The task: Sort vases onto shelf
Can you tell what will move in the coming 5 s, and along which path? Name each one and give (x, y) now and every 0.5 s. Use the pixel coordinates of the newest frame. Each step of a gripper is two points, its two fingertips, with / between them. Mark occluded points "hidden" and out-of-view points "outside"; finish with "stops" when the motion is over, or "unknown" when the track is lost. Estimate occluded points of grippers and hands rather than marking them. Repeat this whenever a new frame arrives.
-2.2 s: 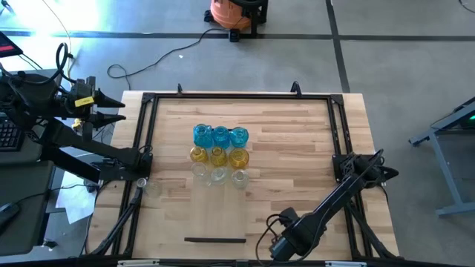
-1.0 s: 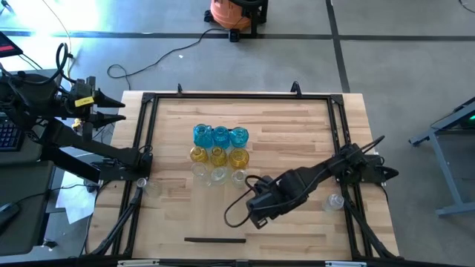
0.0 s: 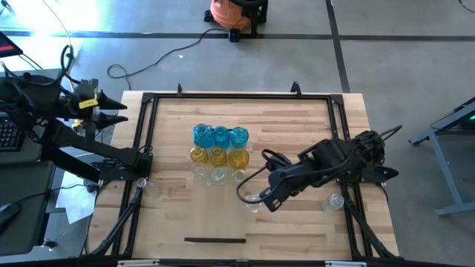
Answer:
clear glass vase: (256, 202) (249, 195) (247, 190) (251, 194) (251, 204) (245, 214) (239, 210) (239, 208) (239, 208) (237, 209) (235, 210)
robot's left gripper: (129, 108)/(129, 118) (138, 133)/(136, 142) (140, 131)/(134, 137) (197, 184)/(194, 189) (181, 201)/(180, 206) (185, 218)/(184, 222) (209, 210)/(210, 213) (224, 216)/(224, 217) (231, 212)/(231, 212) (231, 216)/(231, 216) (228, 217)/(228, 217)
robot's right gripper: (271, 195)/(272, 195) (260, 190)/(261, 189) (261, 186)/(261, 186) (263, 184)/(263, 183) (266, 203)/(266, 203) (256, 210)/(256, 210) (250, 204)/(250, 204) (249, 201)/(249, 201) (249, 203)/(249, 203) (244, 210)/(244, 209) (245, 204)/(245, 204)

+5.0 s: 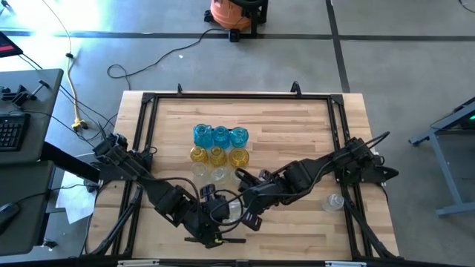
robot's left gripper: (228, 217)/(228, 217) (226, 211)/(226, 211) (230, 216)/(230, 216) (231, 214)/(231, 214) (226, 217)/(226, 217) (221, 218)/(221, 218) (218, 216)/(218, 216) (219, 215)/(219, 215) (221, 208)/(221, 211) (220, 202)/(222, 215) (220, 208)/(222, 219)

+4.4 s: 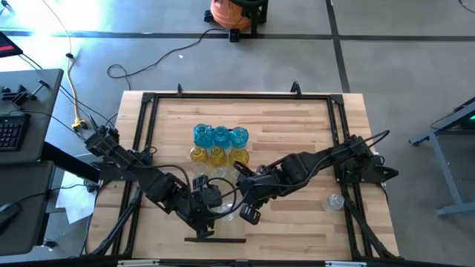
clear glass vase: (229, 208) (230, 208) (231, 208) (231, 209) (230, 208) (230, 206) (230, 203) (231, 202) (232, 201) (236, 201) (237, 199)
robot's left gripper: (220, 203)/(222, 214) (220, 209)/(221, 220) (223, 207)/(224, 217) (226, 204)/(227, 214) (229, 202)/(231, 212) (230, 198)/(231, 208) (229, 199)/(231, 208) (229, 199)/(231, 208) (230, 197)/(232, 207) (228, 197)/(231, 206) (224, 211)/(226, 221)
robot's right gripper: (243, 200)/(244, 200) (243, 200)/(244, 200) (243, 200)/(243, 200) (241, 200)/(241, 199) (237, 203)/(237, 202) (230, 206)/(231, 204) (231, 206)/(232, 204) (231, 205)/(231, 203) (232, 200)/(234, 197) (234, 205)/(235, 202) (235, 205)/(236, 202)

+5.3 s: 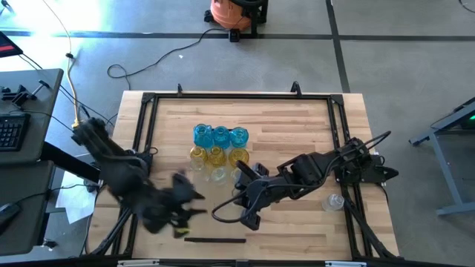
clear glass vase: hidden (149, 188) (149, 188) (149, 188) (149, 188) (149, 188) (149, 190) (149, 202) (153, 211) (178, 208) (198, 205)
robot's left gripper: (209, 202)/(210, 213) (162, 174)/(162, 185) (139, 191)/(136, 202) (141, 183)/(139, 193) (141, 185)/(140, 194) (143, 182)/(142, 191) (141, 185)/(141, 186) (137, 191)/(136, 192) (140, 197)/(140, 198) (159, 198)/(158, 199) (183, 190)/(183, 191)
robot's right gripper: (234, 203)/(235, 199) (241, 207)/(242, 203) (246, 206)/(248, 202) (246, 205)/(248, 201) (248, 208)/(250, 204) (248, 208)/(250, 204) (248, 208)/(250, 204) (248, 208)/(250, 204) (249, 208)/(251, 204) (254, 215)/(256, 211) (257, 226)/(258, 224)

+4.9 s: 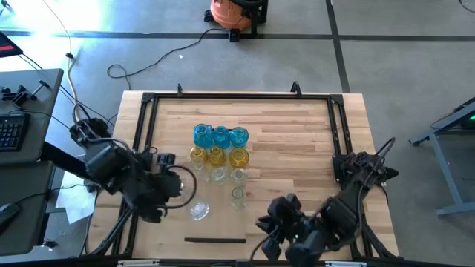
clear glass vase: (197, 206) (203, 198) (209, 204) (214, 203) (214, 206) (215, 210) (216, 213) (217, 212) stops
robot's left gripper: (180, 191)/(179, 192) (188, 185)/(188, 186) (192, 189)/(191, 191) (197, 190)/(197, 192) (199, 193)/(199, 195) (200, 196)/(200, 197) (205, 199)/(205, 201) (208, 201)/(208, 204) (210, 203)/(209, 206) (209, 204)/(209, 208) (205, 203)/(204, 206)
robot's right gripper: (257, 224)/(259, 221) (245, 240)/(245, 240) (217, 235)/(217, 235) (217, 227)/(217, 227) (217, 220)/(217, 220) stops

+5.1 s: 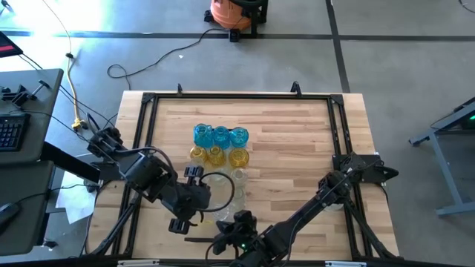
robot's left gripper: (204, 204)/(203, 207) (207, 208)/(207, 211) (209, 206)/(207, 210) (210, 207)/(208, 215) (214, 206)/(211, 215) (196, 216)/(192, 226) (179, 231)/(174, 240) (206, 224)/(205, 233) (210, 223)/(210, 232) (211, 219)/(212, 228) (215, 213)/(216, 221)
robot's right gripper: (216, 220)/(216, 220) (216, 221)/(216, 221) (217, 222)/(217, 222) (217, 222)/(217, 222) (217, 223)/(217, 223) (217, 225)/(217, 225) (230, 239)/(230, 239) (268, 212)/(268, 212) (292, 185)/(292, 185) stops

